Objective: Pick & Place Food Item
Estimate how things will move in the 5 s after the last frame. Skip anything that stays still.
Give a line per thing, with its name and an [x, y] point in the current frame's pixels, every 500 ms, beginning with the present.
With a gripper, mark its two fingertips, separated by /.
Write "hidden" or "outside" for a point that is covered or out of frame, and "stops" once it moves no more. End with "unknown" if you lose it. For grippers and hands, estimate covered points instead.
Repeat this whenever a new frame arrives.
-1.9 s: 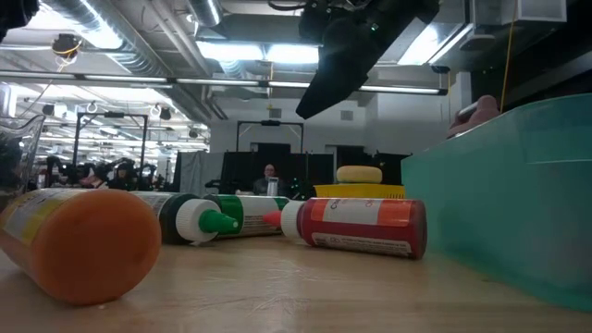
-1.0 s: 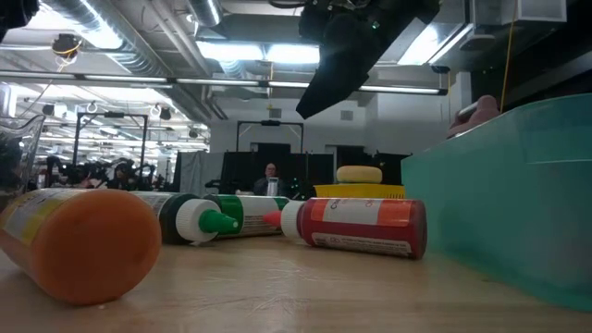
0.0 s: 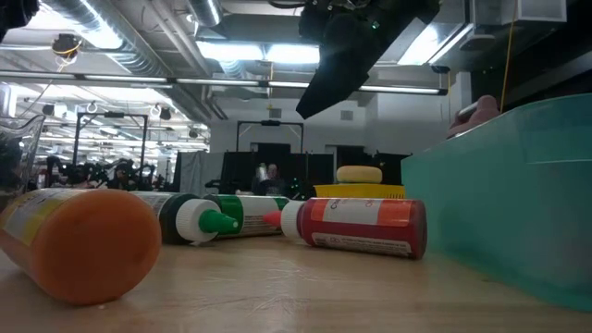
robot's left gripper: outside outside [55, 14]/outside [206, 27]/[205, 20] [270, 107]/[275, 110] [264, 127]/[266, 123] [262, 115]/[264, 110] [266, 110]/[266, 103] stops
robot's right gripper: [298, 113]/[299, 119] [297, 113]/[299, 120] [297, 113]/[299, 120] [294, 109]/[309, 107] [368, 152]/[387, 142] [328, 132]/[344, 147] [301, 75]/[321, 116] [306, 166]/[320, 181] [341, 186]/[360, 189] [351, 219]/[370, 213] [345, 227]/[359, 223]

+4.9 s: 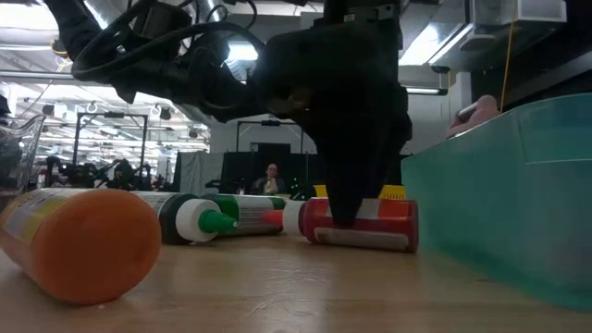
red squeeze bottle: [348, 223] [346, 219] [327, 131] [307, 43] [284, 33] [275, 24] [267, 18] [264, 16] [265, 16] [262, 26] [259, 35]
robot's left gripper: [268, 108]/[267, 102] [268, 109]/[267, 102] [267, 90]/[264, 85] [232, 4]/[218, 6] [229, 12]/[211, 22] outside/[212, 8] outside/[217, 3] [242, 1]/[222, 12] outside outside [250, 19]/[230, 32]
robot's right gripper: [342, 227]/[359, 222] [347, 221]/[352, 220] [314, 64]/[320, 70] [307, 44]/[311, 49] [285, 34]/[289, 40] [271, 17]/[275, 25] [269, 17]/[273, 26] [263, 9]/[266, 19] [264, 8]/[267, 18] [266, 17]/[269, 27] [259, 29]/[263, 39]

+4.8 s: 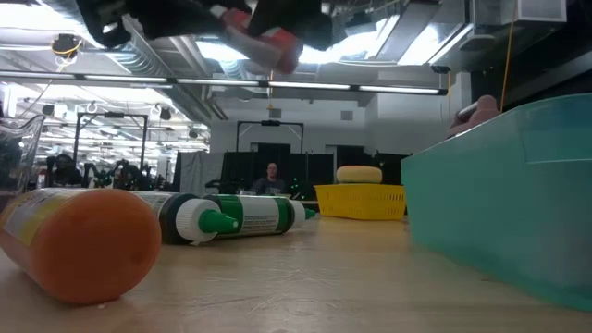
red squeeze bottle: [257, 39] [261, 30] [265, 26] [268, 31] [268, 31] [269, 32] [173, 31] [78, 29] [1, 28] hidden hidden
robot's left gripper: [247, 12]/[224, 25] [252, 30]/[233, 43] [248, 21]/[227, 34] [249, 6]/[227, 20] [246, 14]/[231, 23] [246, 17]/[233, 26] [224, 63]/[210, 71] [154, 19]/[135, 15] outside outside outside
robot's right gripper: [254, 35]/[257, 45] [266, 19]/[269, 30] [269, 26]/[273, 36] [269, 30]/[272, 39] [269, 28]/[272, 38] [268, 24]/[273, 41] [274, 21]/[285, 56] [275, 33]/[280, 59] [269, 30]/[272, 53] [263, 6]/[266, 36] [260, 2]/[266, 35]

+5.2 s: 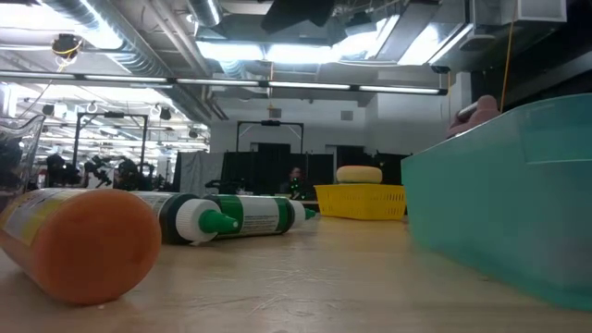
robot's left gripper: outside outside outside outside outside outside outside [162, 57]/[129, 54] [194, 122]/[167, 126] [224, 135]/[207, 142] [176, 40]/[162, 27]
robot's right gripper: outside/[263, 33] outside/[262, 26] outside/[259, 22] outside/[258, 22] outside/[258, 22] outside/[258, 21] outside/[252, 16] outside/[255, 17] [284, 26]/[294, 55] [261, 112]/[298, 123] [260, 86]/[301, 99]

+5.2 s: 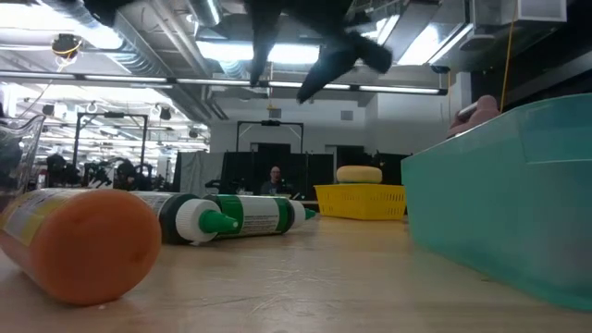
orange squeeze bottle: hidden hidden hidden hidden [276, 211] [276, 211] [277, 211] [256, 187] [198, 128] [180, 81] [162, 34]
robot's left gripper: outside outside outside outside outside outside outside outside outside [126, 22]/[100, 19] outside
robot's right gripper: [252, 91]/[295, 108] [212, 166]/[249, 189] [190, 126]/[226, 152] [236, 124]/[281, 136] [259, 196]/[299, 194] [265, 209]/[302, 206] [285, 232]/[313, 227] [284, 231]/[301, 227] [197, 140]/[214, 146] [148, 30]/[166, 50] outside/[149, 22]

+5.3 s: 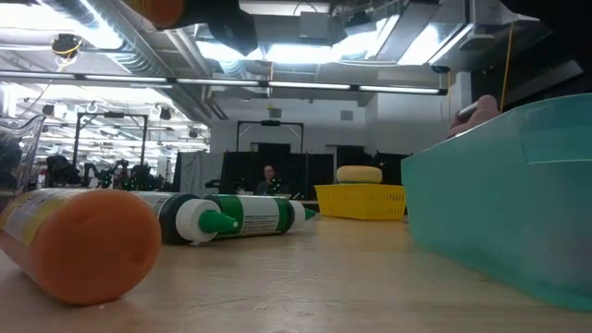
orange squeeze bottle: [151, 6] [150, 3] [150, 2] [151, 2] [152, 1] [152, 1] [152, 1] [64, 29] [6, 48] hidden hidden
robot's left gripper: outside outside outside outside outside outside outside [81, 8]/[52, 12] outside outside outside
robot's right gripper: outside/[149, 21] outside/[150, 22] outside/[147, 19] outside/[146, 16] outside/[147, 16] outside/[145, 12] outside/[145, 13] outside/[179, 52] [193, 65]/[213, 91] [189, 64]/[207, 89] [175, 45]/[193, 76]

